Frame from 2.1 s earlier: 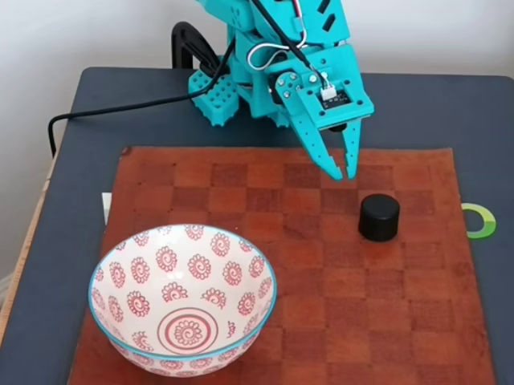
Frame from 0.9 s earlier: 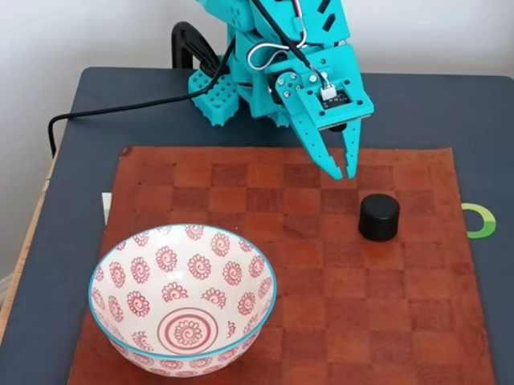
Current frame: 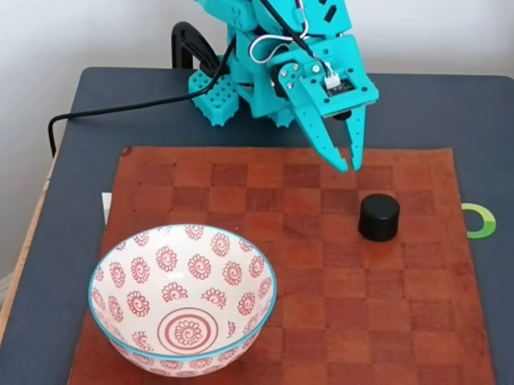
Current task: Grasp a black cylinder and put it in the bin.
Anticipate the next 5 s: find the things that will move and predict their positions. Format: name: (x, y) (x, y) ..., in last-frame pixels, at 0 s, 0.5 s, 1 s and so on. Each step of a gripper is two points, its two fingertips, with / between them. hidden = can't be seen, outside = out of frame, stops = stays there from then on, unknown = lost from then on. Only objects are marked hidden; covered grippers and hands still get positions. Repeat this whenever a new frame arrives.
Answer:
black cylinder: (379, 217) (379, 217) (379, 217) (379, 217) (379, 217) (379, 217) (379, 217) (379, 217) (380, 216) (385, 193) (307, 193)
gripper: (354, 168)/(354, 168) (353, 139)/(353, 139) (350, 120)/(350, 120) (373, 146)/(373, 146) (398, 174)/(373, 181) (410, 182)/(365, 194) (404, 197)/(361, 206) (403, 212)/(359, 219) (401, 213)/(375, 217) (406, 187)/(378, 192) (331, 192)/(301, 196)

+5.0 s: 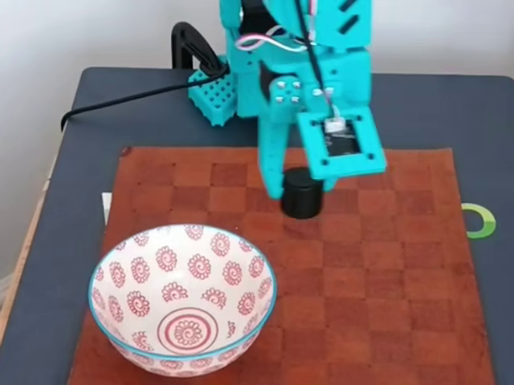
black cylinder: (302, 193) (218, 224) (190, 272) (186, 311) (187, 326) stops
gripper: (323, 193)/(293, 196) (226, 219)/(194, 220) (223, 287)/(191, 288) (217, 294)/(170, 296) (222, 222)/(220, 222) (273, 125)/(273, 125) (329, 91)/(329, 91) (349, 86)/(349, 86) (369, 125)/(369, 125) (370, 151)/(370, 151) (369, 165)/(369, 165)

